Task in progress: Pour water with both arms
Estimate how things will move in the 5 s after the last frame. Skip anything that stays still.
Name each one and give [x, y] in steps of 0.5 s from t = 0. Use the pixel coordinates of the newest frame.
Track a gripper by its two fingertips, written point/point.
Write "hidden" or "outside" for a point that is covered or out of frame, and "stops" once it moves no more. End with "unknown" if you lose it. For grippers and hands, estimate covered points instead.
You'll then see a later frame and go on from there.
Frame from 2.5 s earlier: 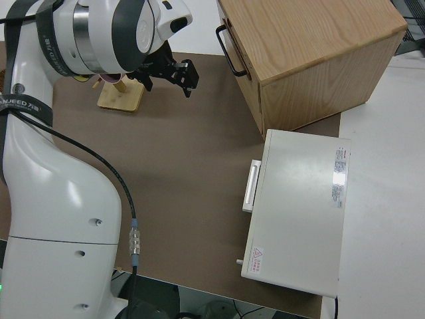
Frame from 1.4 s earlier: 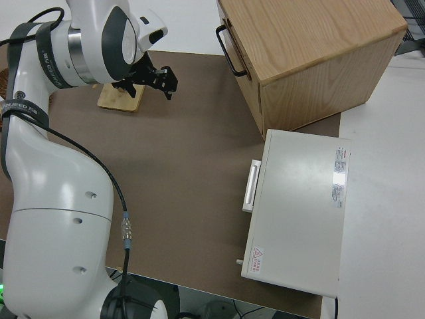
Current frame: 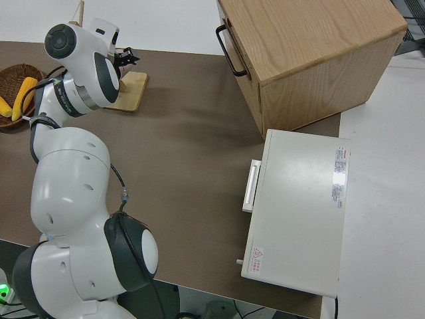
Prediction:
pink mug: hidden hidden hidden hidden hidden hidden hidden [139, 95] [118, 118] [85, 121] [52, 123]
robot's right gripper: [134, 62]/[110, 72] [129, 63]/[117, 69] [126, 64]/[120, 67] [126, 64]/[125, 64] [127, 61]/[125, 62] [140, 51]/[139, 52] [152, 55]/[151, 55] [154, 95]/[152, 95] [124, 118]/[122, 118] [79, 133]/[78, 133] [56, 134]/[55, 134]

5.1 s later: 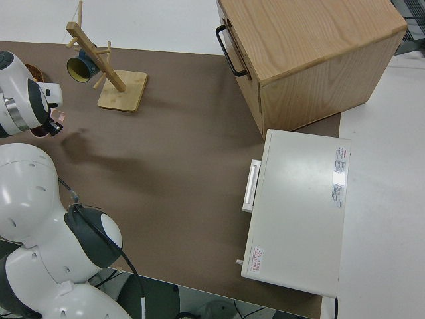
pink mug: [47, 124] [51, 126] [55, 128] stops
robot's left gripper: outside outside outside outside [11, 124]/outside [16, 140]/[2, 138] [20, 148]/[7, 145] [24, 149]/[11, 147] [24, 147]/[11, 144] [28, 149]/[15, 147] [29, 148]/[16, 146]
robot's right gripper: [55, 133]/[54, 133] [56, 137]/[49, 133] [59, 131]/[37, 118] [79, 108]/[54, 95] [139, 93]/[107, 89] [183, 95]/[147, 93] [197, 97]/[161, 95] [192, 95]/[155, 94] stops

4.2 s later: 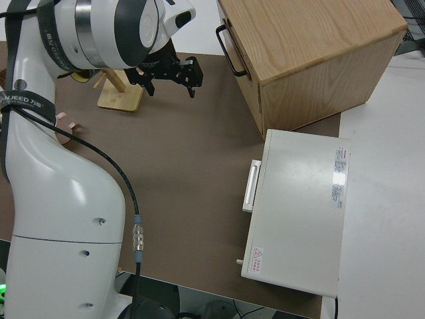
robot's left gripper: [26, 148]/[13, 145] [29, 150]/[16, 148] [29, 148]/[16, 146] [29, 150]/[15, 147] [28, 151]/[14, 148] [29, 151]/[15, 149] [29, 151]/[15, 149] [29, 151]/[15, 149] [30, 152]/[16, 150] [31, 152]/[17, 150] [35, 148]/[21, 146]

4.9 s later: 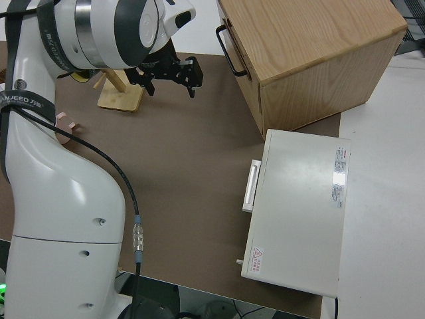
robot's left gripper: [34, 148]/[20, 146] [36, 153]/[22, 150] [25, 144]/[10, 143] [0, 112]/outside outside outside outside outside outside outside outside

